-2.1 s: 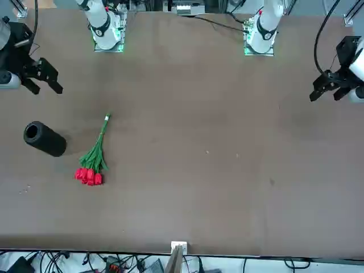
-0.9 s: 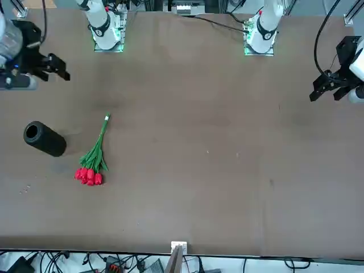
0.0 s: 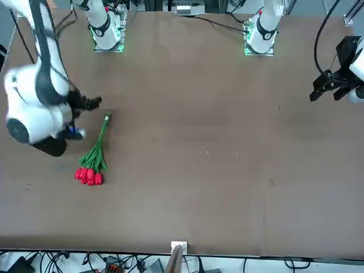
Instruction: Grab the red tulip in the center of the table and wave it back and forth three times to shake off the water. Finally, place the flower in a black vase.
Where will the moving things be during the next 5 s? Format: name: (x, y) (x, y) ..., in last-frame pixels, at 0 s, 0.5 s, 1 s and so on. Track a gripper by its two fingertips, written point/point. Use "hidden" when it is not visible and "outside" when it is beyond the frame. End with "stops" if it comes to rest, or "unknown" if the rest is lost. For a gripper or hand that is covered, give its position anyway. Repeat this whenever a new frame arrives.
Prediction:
left gripper: (96, 106)/(101, 100) (104, 135)/(108, 128) (100, 145)/(105, 138) (102, 150)/(107, 142) (103, 150)/(108, 143) (105, 151)/(108, 144) (105, 152)/(108, 144) (104, 153)/(107, 145) (102, 152)/(105, 144) (102, 148)/(104, 143) (99, 148)/(102, 144)

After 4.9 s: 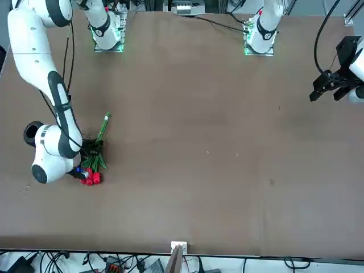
red tulip bunch: (93, 155) (88, 160) (65, 176) (13, 169) hidden hidden hidden (38, 165) (10, 140) (1, 131) (22, 144)
left gripper: (101, 147)/(103, 143) (95, 151)/(97, 147) (77, 163)/(80, 159) (23, 170)/(26, 165) outside outside outside (69, 160)/(74, 151) outside outside outside

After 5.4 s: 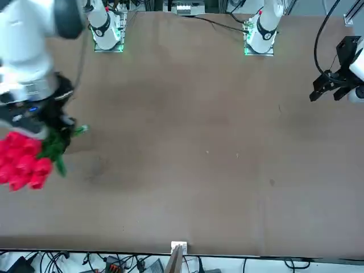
red tulip bunch: (38, 155) (28, 143) (7, 116) (8, 120) (9, 123) (30, 133) (44, 121) (17, 112) hidden (2, 121) (9, 133)
left gripper: (66, 147)/(71, 139) (57, 137)/(61, 129) outside outside outside (61, 129)/(65, 119) (78, 119)/(83, 110) outside outside outside outside

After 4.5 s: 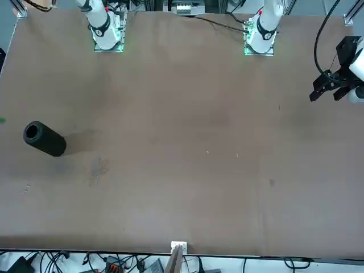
red tulip bunch: (2, 121) (9, 133) (12, 133) (10, 133) (8, 134) (7, 135) (12, 141) (18, 132) (20, 130) stops
left gripper: outside outside outside outside outside (20, 139)/(23, 134) (24, 140)/(29, 133) (26, 116)/(33, 115) (38, 93)/(47, 94) (39, 89)/(60, 88) (43, 93)/(65, 90)

